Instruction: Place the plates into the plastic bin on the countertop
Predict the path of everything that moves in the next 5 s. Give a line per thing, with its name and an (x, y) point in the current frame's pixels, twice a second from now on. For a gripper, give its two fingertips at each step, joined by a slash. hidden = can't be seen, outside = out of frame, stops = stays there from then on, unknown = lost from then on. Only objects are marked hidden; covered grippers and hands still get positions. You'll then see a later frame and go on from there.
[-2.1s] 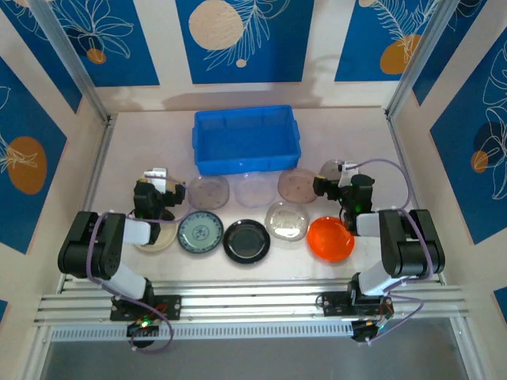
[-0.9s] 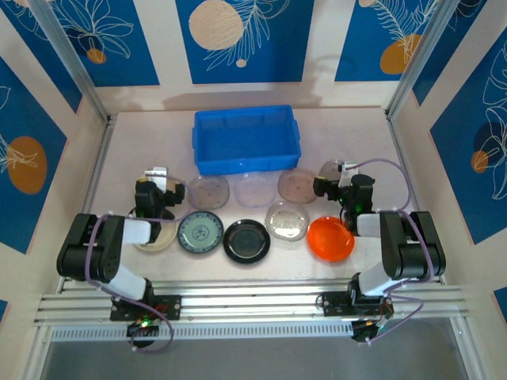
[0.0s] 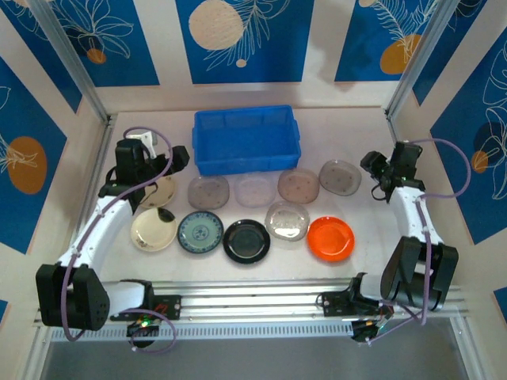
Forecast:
gray glass plate: (340, 177) (340, 177) (340, 177) (340, 177) (339, 174) (339, 153) (297, 129) (257, 111) (248, 120) (258, 122) (259, 131)
robot's left gripper: (160, 160)/(184, 152) (172, 161)/(192, 154) (177, 163)/(197, 156) (179, 163)/(198, 156) (180, 164)/(199, 157) (176, 159)/(196, 152) (177, 144)/(197, 137) (201, 123)/(217, 118) (228, 117)/(235, 114) (239, 118)/(239, 118) (240, 132)/(241, 132)
robot's right gripper: (368, 161)/(382, 172) (359, 182)/(367, 190) (358, 182)/(364, 188) (356, 183)/(361, 187) (357, 185)/(357, 186) (361, 165)/(362, 165) (323, 101)/(324, 101) (278, 113)/(278, 113) (268, 122)/(269, 122) (278, 121)/(278, 121) (276, 128)/(283, 131)

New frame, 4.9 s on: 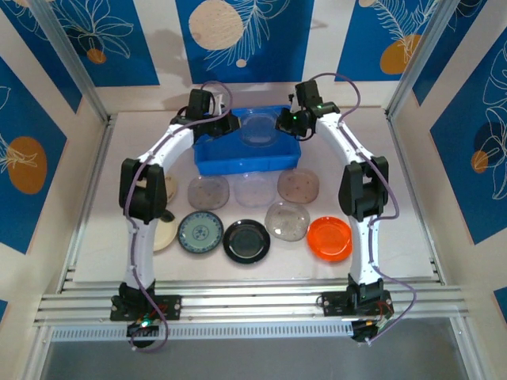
gray glass plate: (259, 130) (258, 135) (268, 144) stops
robot's left gripper: (240, 126)/(241, 126) (240, 135)/(240, 134) (250, 143)/(250, 143) (247, 145)/(257, 140) (240, 123)/(255, 118) (256, 144)/(273, 147) (293, 204)/(305, 212) (311, 214)/(320, 222) (320, 217)/(328, 225) stops
robot's right gripper: (279, 127)/(280, 128) (276, 125)/(286, 128) (293, 126)/(303, 130) (294, 140)/(304, 143) (309, 134)/(321, 138) (329, 175)/(340, 179) (338, 191)/(347, 197) (343, 202)/(351, 209) (346, 201)/(353, 208) stops

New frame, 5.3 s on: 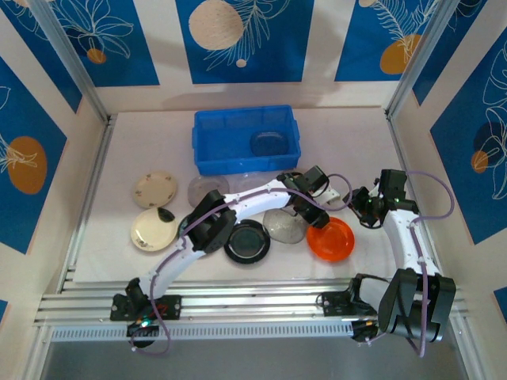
orange plate: (330, 238) (334, 241) (326, 217) (295, 159) (281, 153) (262, 132) (238, 126) (225, 134) (222, 142) (221, 146) (221, 147)
robot's left gripper: (319, 220)/(324, 226) (325, 222)/(325, 222) (312, 199)/(313, 199) (276, 153)/(276, 153) (262, 151)/(262, 151) (206, 143)/(219, 137) (184, 149)/(198, 142) (185, 151)/(198, 145) (187, 154)/(200, 148) stops
robot's right gripper: (347, 201)/(354, 209) (349, 201)/(355, 209) (368, 171)/(375, 179) (327, 152)/(337, 158) (303, 151)/(304, 151) (285, 121)/(285, 121) (249, 116)/(250, 116) (242, 125)/(243, 125) (237, 138)/(237, 138) (233, 138)/(238, 139) (235, 140)/(243, 141)

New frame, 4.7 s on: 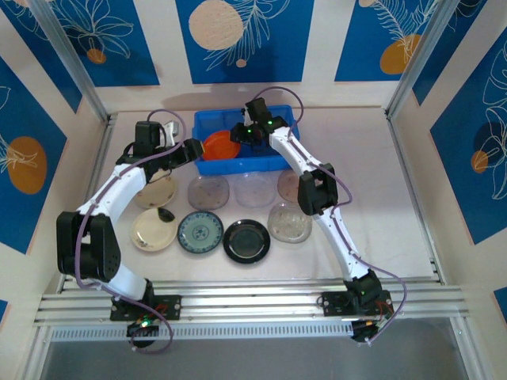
clear glass plate: (290, 222) (290, 222) (290, 222) (290, 222) (290, 222) (290, 222) (290, 222) (291, 222) (292, 220) (293, 201) (285, 194)
robot's left gripper: (189, 156)/(202, 150) (190, 156)/(203, 149) (203, 166)/(217, 161) (239, 188)/(253, 188) (253, 207)/(267, 209) (255, 208)/(269, 210) (256, 210)/(269, 212) (257, 210)/(270, 213) (259, 207)/(272, 209) (260, 195)/(273, 199) (259, 190)/(266, 191)
robot's right gripper: (233, 138)/(239, 140) (236, 138)/(244, 139) (255, 125)/(264, 125) (304, 179)/(314, 180) (312, 223)/(321, 225) (309, 224)/(316, 227) (310, 225)/(314, 227) (311, 227)/(314, 228) (314, 226)/(314, 226) (316, 207)/(316, 208) (307, 199)/(308, 199)

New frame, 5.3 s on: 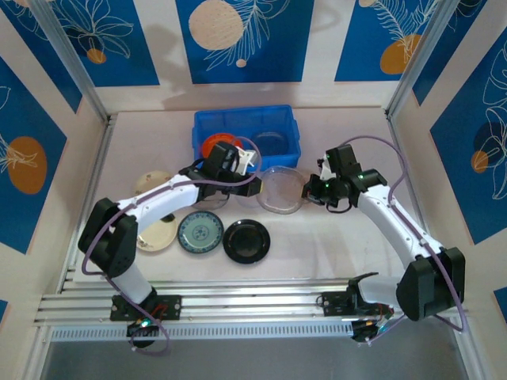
clear glass plate: (281, 190) (270, 153) (262, 123) (267, 124) (268, 131) (268, 139) (269, 142) stops
robot's left gripper: (260, 187)/(261, 187) (253, 165)/(254, 165) (241, 118)/(241, 118) (248, 127)/(248, 126) (249, 135)/(249, 134) (249, 140)/(254, 138) (250, 134)/(258, 131) (249, 122)/(259, 121) (233, 173)/(243, 173) (235, 172)/(245, 172) (237, 174)/(247, 174)
robot's right gripper: (304, 195)/(305, 196) (308, 162)/(322, 168) (320, 144)/(333, 152) (320, 140)/(331, 148) (316, 144)/(328, 152) (315, 145)/(326, 153) (317, 156)/(327, 162) (317, 175)/(326, 180) (318, 186)/(325, 190) (316, 190)/(322, 194) (316, 191)/(320, 193)

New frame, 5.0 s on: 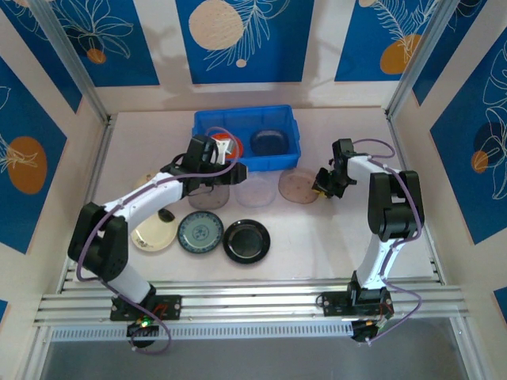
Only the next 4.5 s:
pink glass plate: (299, 186) (292, 184) (285, 181) (278, 178) (271, 174) (267, 159) (266, 139) (265, 134) stops
robot's left gripper: (237, 174)/(247, 174) (239, 176)/(248, 176) (242, 172)/(250, 172) (244, 173)/(253, 173) (249, 172)/(250, 172) (250, 152)/(250, 152) (245, 133)/(246, 133) (244, 136)/(245, 136) (247, 130)/(247, 130) (246, 130)/(247, 130)
robot's right gripper: (316, 191)/(320, 193) (316, 191)/(316, 191) (319, 189)/(319, 189) (295, 178)/(296, 178) (287, 177)/(291, 178) (298, 145)/(311, 148) (295, 145)/(306, 149) (294, 148)/(301, 151) (288, 151)/(299, 155) (299, 113)/(310, 119)

